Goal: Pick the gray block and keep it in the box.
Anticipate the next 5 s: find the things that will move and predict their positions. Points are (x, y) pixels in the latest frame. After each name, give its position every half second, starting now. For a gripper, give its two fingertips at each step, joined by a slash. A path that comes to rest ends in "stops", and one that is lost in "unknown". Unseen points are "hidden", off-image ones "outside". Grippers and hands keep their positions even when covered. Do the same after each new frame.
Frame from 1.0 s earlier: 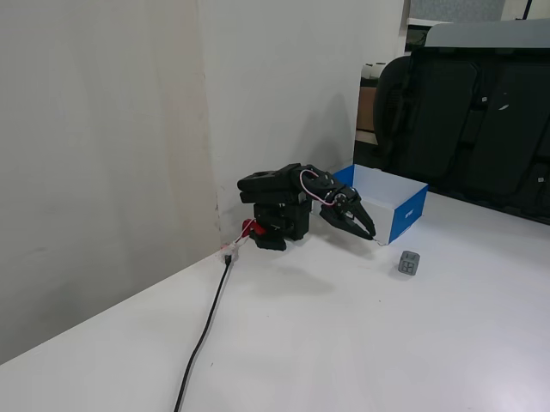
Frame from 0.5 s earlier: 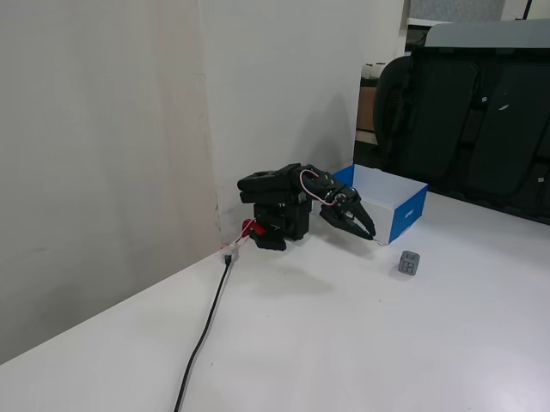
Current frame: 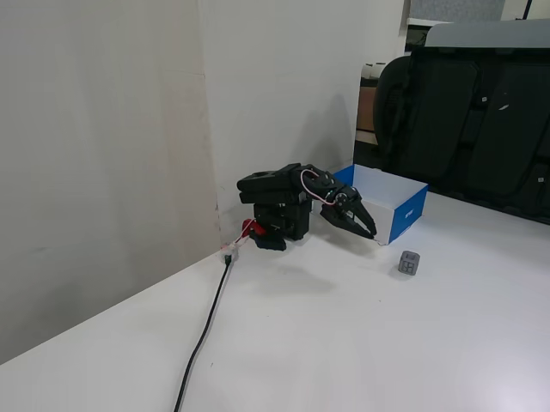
gray block: (409, 263) (409, 263) (409, 263) (409, 263) (408, 263) (405, 249) (396, 173) (372, 154) (397, 199) (402, 209) (402, 209)
black robot gripper: (373, 239)/(376, 234) (379, 231)/(383, 227) (384, 241)/(399, 237) (395, 250)/(425, 245) (395, 261)/(422, 261) (396, 252)/(416, 252) (389, 180)/(405, 171) (368, 161)/(381, 149) (388, 160)/(393, 154) (379, 171)/(382, 165) (372, 212)/(374, 207)

